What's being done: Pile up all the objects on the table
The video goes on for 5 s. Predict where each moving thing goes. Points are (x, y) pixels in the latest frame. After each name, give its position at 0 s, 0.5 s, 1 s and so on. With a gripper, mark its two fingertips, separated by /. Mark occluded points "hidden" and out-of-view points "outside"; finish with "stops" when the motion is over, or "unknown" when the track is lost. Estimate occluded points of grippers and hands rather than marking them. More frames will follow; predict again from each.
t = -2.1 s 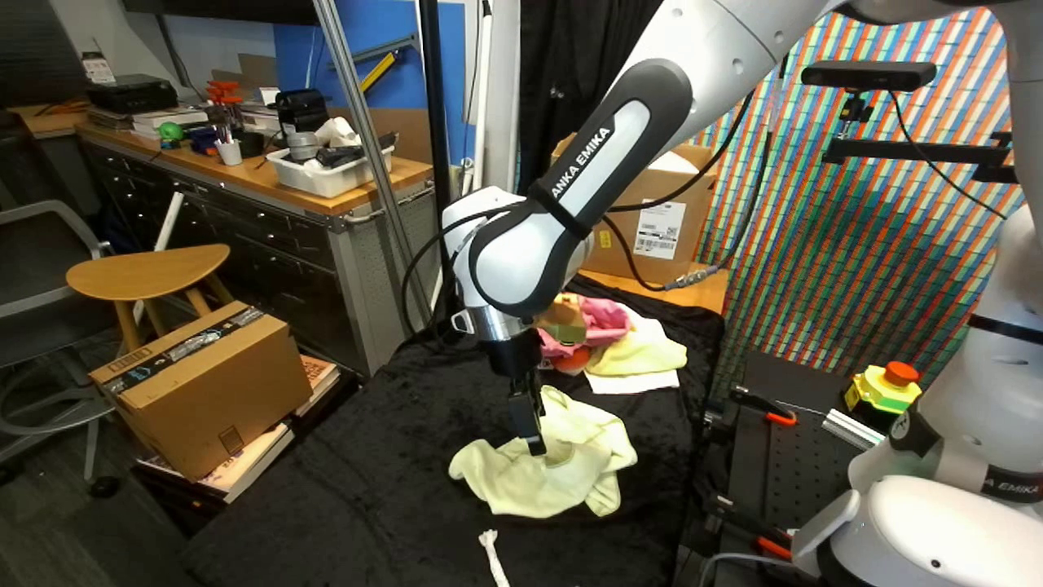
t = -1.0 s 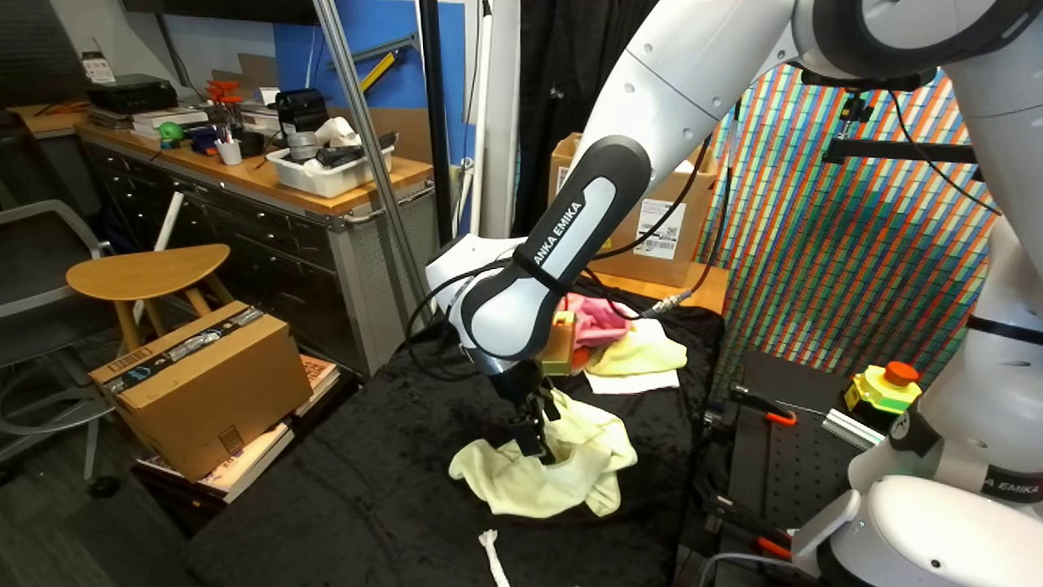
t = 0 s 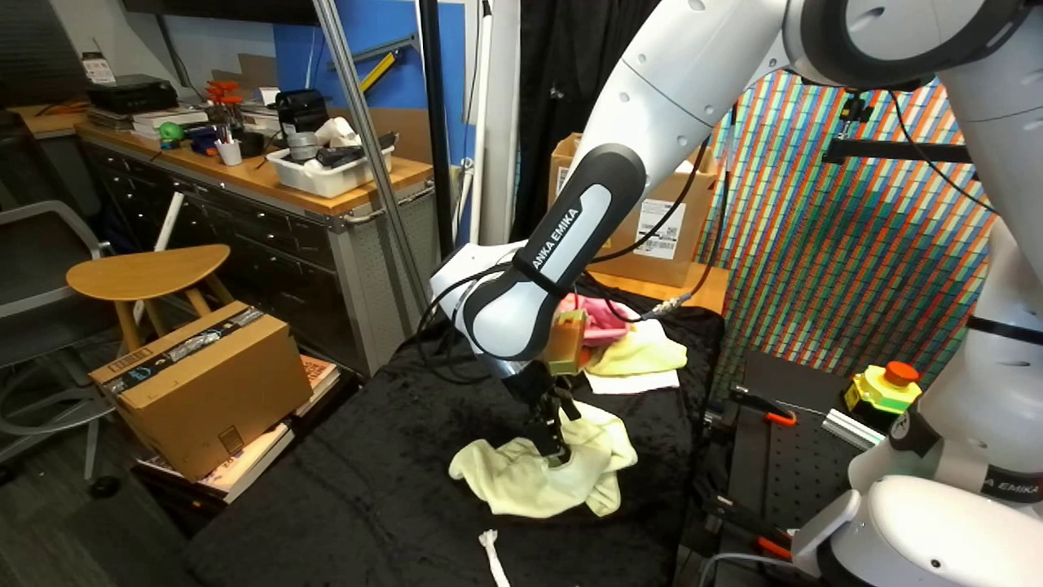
pale yellow towel: (548, 458) (548, 458) (548, 458) (548, 458) (548, 456) (548, 447) (544, 431) (545, 414) (558, 385) (568, 362) (575, 341)
gripper: (575, 417)/(570, 457) (580, 416)/(575, 455) (584, 421)/(576, 458) (581, 433)/(577, 450) (564, 431)/(563, 432) (531, 385)/(531, 386) (532, 331)/(531, 332) (547, 290)/(545, 290) (565, 247)/(563, 247) (592, 194)/(590, 193) (608, 178)/(606, 178)

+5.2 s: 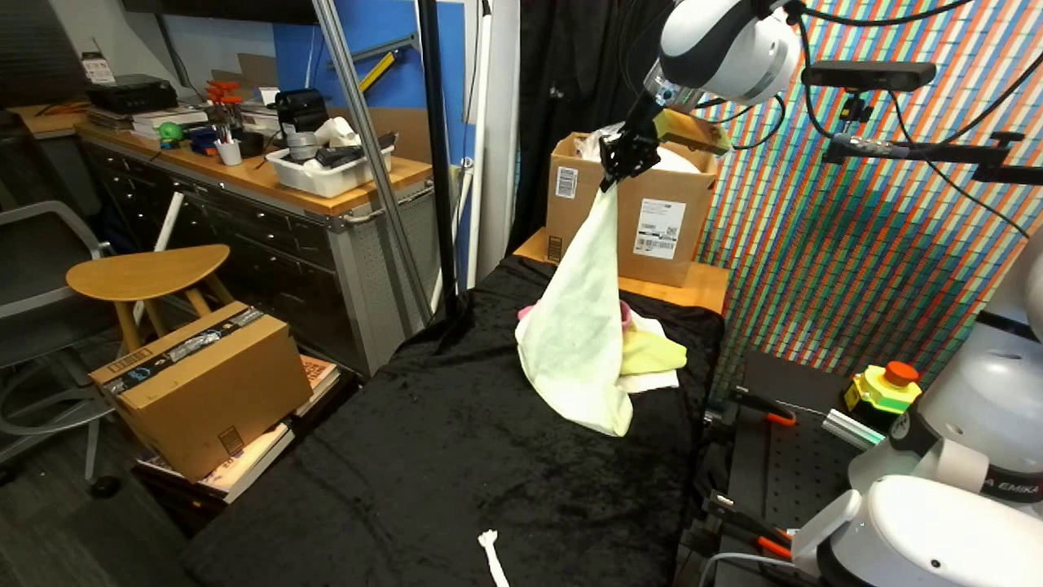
pale yellow towel: (579, 333) (572, 346) (571, 356) (572, 359) (572, 359) (572, 359) (572, 359) (572, 359) (572, 359) (572, 359) hidden
gripper: (606, 191)/(605, 191) (597, 232)/(596, 232) (607, 235)/(593, 235) (611, 223)/(578, 229) (588, 230)/(559, 252) (565, 264)/(549, 298) (553, 320)/(553, 363) (529, 343)/(543, 392) (522, 386)/(547, 441) (522, 425)/(553, 485) (515, 454)/(548, 519)

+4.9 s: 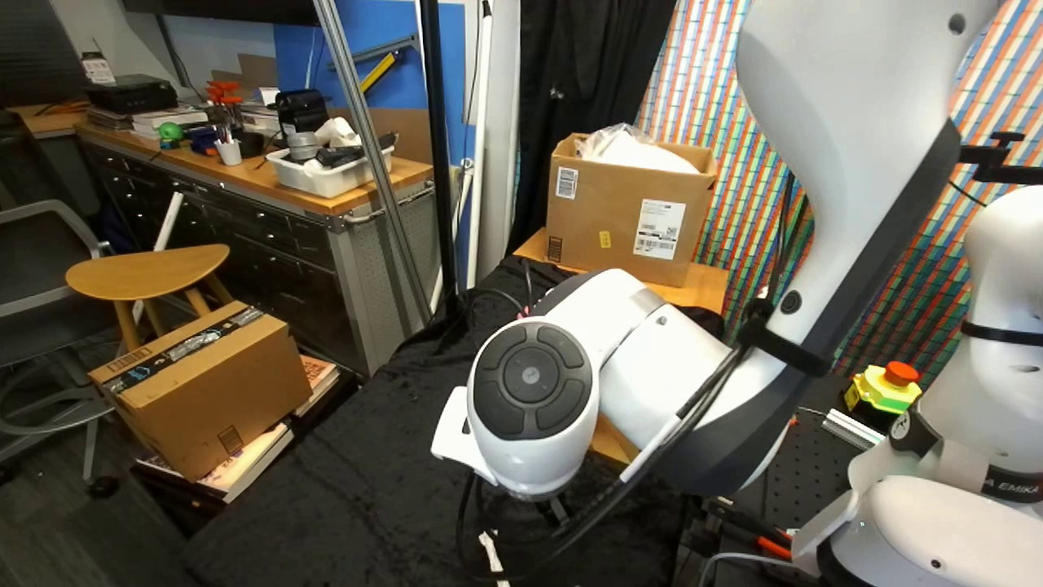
white rope: (494, 561) hidden hidden hidden hidden hidden (487, 574) (458, 540) (442, 476) (482, 404) (522, 332)
gripper: (515, 449)/(550, 512) (534, 496)/(559, 570) (547, 541)/outside (540, 558)/outside (535, 554)/outside (537, 562)/(539, 584) (531, 549)/(532, 557) (506, 477)/(506, 484) (510, 356)/(509, 362) (556, 245)/(553, 249) (606, 185)/(602, 188)

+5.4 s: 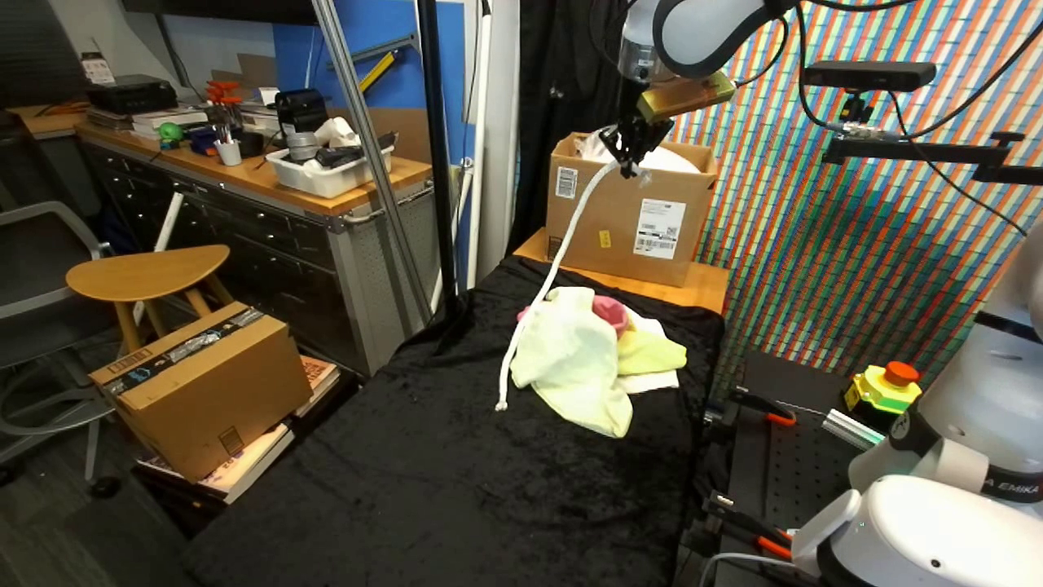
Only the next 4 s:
white rope: (554, 274) (562, 283) (569, 292) (564, 303) (562, 318) (561, 328) stops
gripper: (632, 173)/(627, 174) (646, 205)/(642, 207) (658, 241)/(656, 245) (629, 267)/(629, 271) (623, 306)/(624, 311) (622, 315)/(626, 330) (616, 292)/(626, 329) (634, 287)/(646, 326) (661, 281)/(679, 318)

